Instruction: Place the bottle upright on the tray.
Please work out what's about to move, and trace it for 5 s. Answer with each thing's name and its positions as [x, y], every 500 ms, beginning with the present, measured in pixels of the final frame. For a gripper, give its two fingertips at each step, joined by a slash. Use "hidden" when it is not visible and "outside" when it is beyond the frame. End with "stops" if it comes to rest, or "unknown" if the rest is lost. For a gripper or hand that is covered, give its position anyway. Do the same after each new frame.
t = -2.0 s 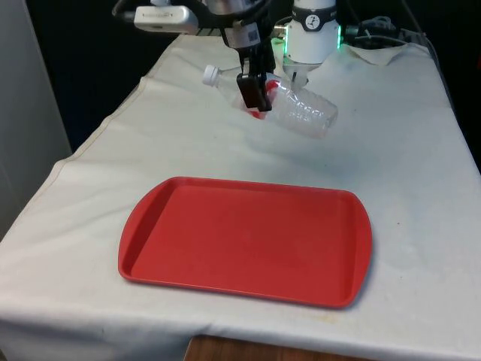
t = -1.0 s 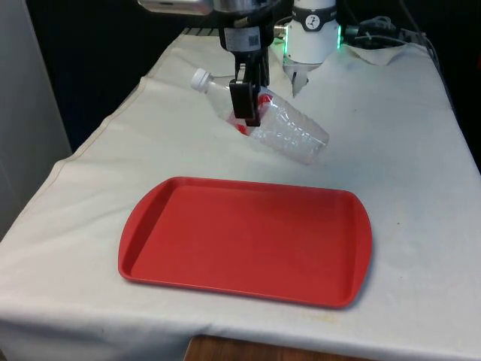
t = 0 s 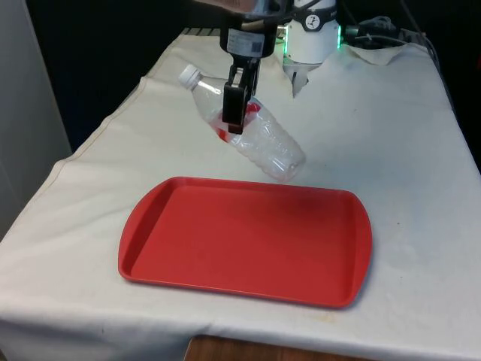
clear plastic bottle: [247, 126] [241, 126] [234, 126] [228, 129] [222, 135] [219, 140] [228, 146] [231, 153] [238, 164] [240, 170] [242, 173]
black robot gripper: [235, 132]/[241, 113] [229, 132]/[235, 114] [223, 133]/[230, 115] [217, 135]/[224, 117] [211, 141]/[218, 122] [209, 147]/[214, 126] [220, 154]/[224, 133] [222, 159]/[225, 139] [229, 169]/[231, 148] [232, 175]/[234, 153] [233, 178]/[235, 156]

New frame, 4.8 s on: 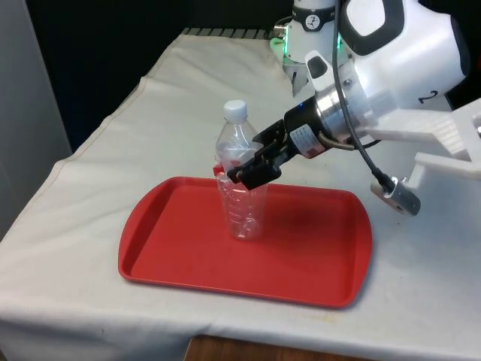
black robot gripper: [232, 178]/[234, 156] [233, 178]/[235, 156] [234, 178]/[238, 153] [235, 179]/[241, 149] [239, 175]/[245, 145] [246, 164]/[251, 138] [251, 151]/[256, 131] [254, 136]/[260, 120] [256, 120]/[263, 108] [256, 99]/[265, 90] [255, 78]/[265, 75]

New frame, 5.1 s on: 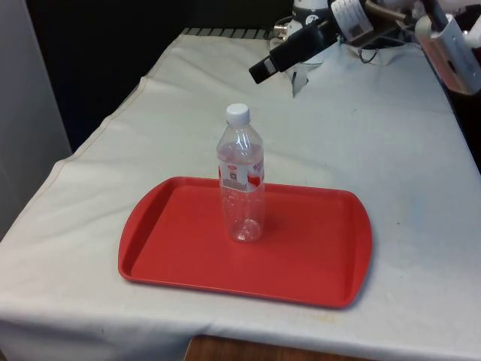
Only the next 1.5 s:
black robot gripper: [255, 74]/[265, 71] [253, 63]/[265, 63] [245, 66]/[259, 69] [237, 71]/[254, 74]

